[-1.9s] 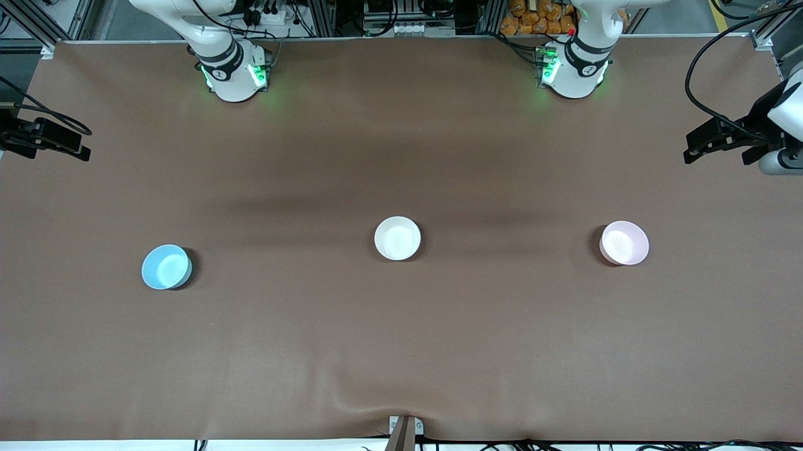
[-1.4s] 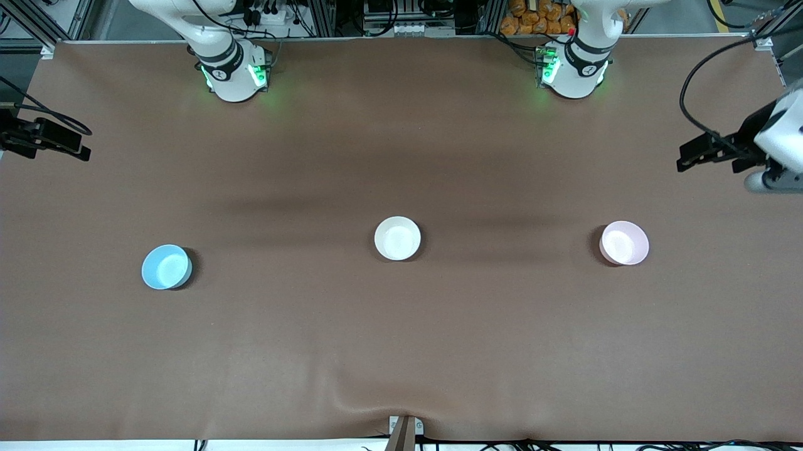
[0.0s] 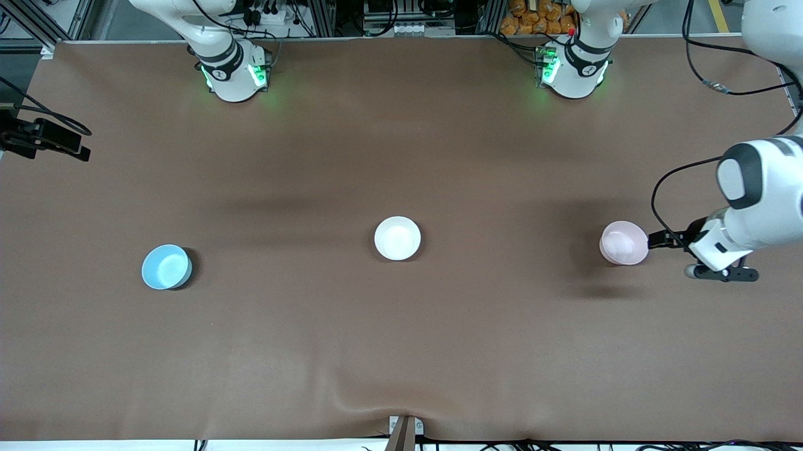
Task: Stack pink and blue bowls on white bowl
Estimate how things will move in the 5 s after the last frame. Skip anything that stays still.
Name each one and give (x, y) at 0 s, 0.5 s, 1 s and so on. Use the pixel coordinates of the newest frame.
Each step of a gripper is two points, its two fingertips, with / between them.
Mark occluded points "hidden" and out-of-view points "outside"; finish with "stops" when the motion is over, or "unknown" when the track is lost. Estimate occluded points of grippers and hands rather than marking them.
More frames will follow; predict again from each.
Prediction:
pink bowl: (624, 243) (624, 243) (623, 243) (621, 247) (602, 260) (524, 256) (448, 235) (421, 235) (397, 234) stops
blue bowl: (167, 267) (167, 267) (167, 267) (167, 267) (167, 267) (167, 267) (167, 267) (170, 268) (170, 271) (171, 272) (192, 266)
robot's left gripper: (651, 246)/(685, 248) (635, 246)/(659, 248) (641, 245)/(652, 246) (646, 248)/(646, 248) (634, 264)/(635, 264) (547, 256)/(548, 256) (468, 231)/(469, 231) (439, 234)/(439, 234) (418, 233)/(419, 233) stops
robot's right gripper: (38, 154)/(87, 156) (27, 167)/(75, 171) (41, 186)/(88, 190) (82, 236)/(127, 239) (114, 260)/(154, 261) (114, 267)/(151, 266) (130, 266)/(162, 268) (146, 263)/(170, 266) (157, 270)/(158, 270) (155, 272)/(156, 272) (173, 266)/(174, 266)

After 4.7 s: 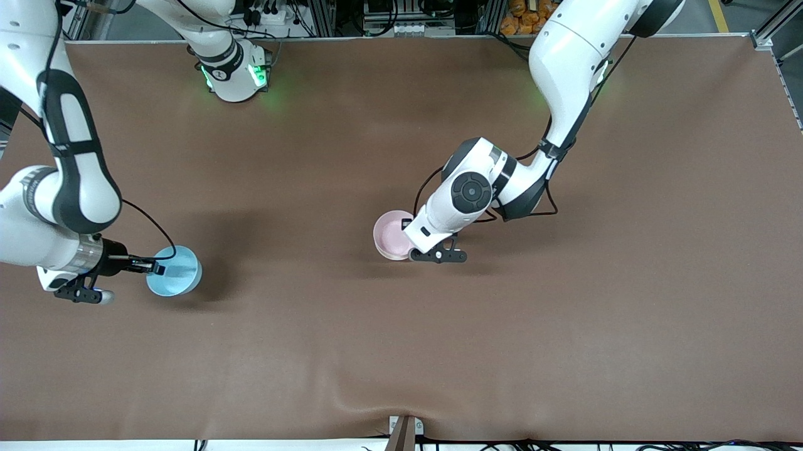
blue bowl: (173, 271) (204, 263) (254, 247) (308, 233) (361, 220) (389, 217) (395, 223) (397, 229) (398, 234) stops
robot's left gripper: (418, 234)/(419, 234) (418, 237)/(418, 237) (412, 239)/(423, 240) (434, 257)/(468, 255) (529, 270)/(568, 268) (587, 260)/(628, 261) (645, 201)/(697, 201) (675, 129)/(731, 127) (694, 149)/(748, 147) (694, 150)/(749, 148) (715, 152)/(768, 147)
robot's right gripper: (160, 270)/(161, 270) (189, 261)/(190, 261) (240, 243)/(241, 244) (293, 229)/(294, 229) (349, 214)/(350, 215) (369, 217)/(370, 217) (376, 223)/(377, 223) (376, 229)/(377, 229) (376, 232)/(379, 232) (365, 234)/(389, 237) (300, 242)/(335, 247)

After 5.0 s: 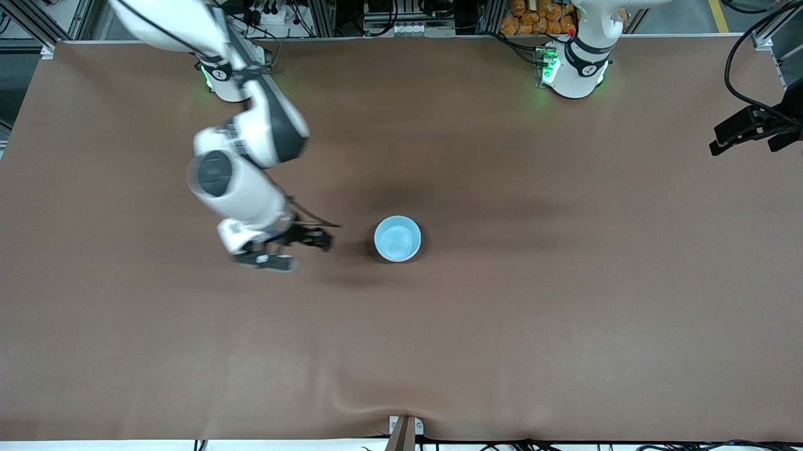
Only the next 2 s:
robot's left gripper: (714, 152)/(767, 147) (708, 152)/(762, 147) (699, 151)/(753, 149) stops
robot's right gripper: (290, 243)/(324, 248) (166, 242)/(202, 244) (111, 194)/(155, 195) (50, 171)/(103, 170) (52, 165)/(101, 167)

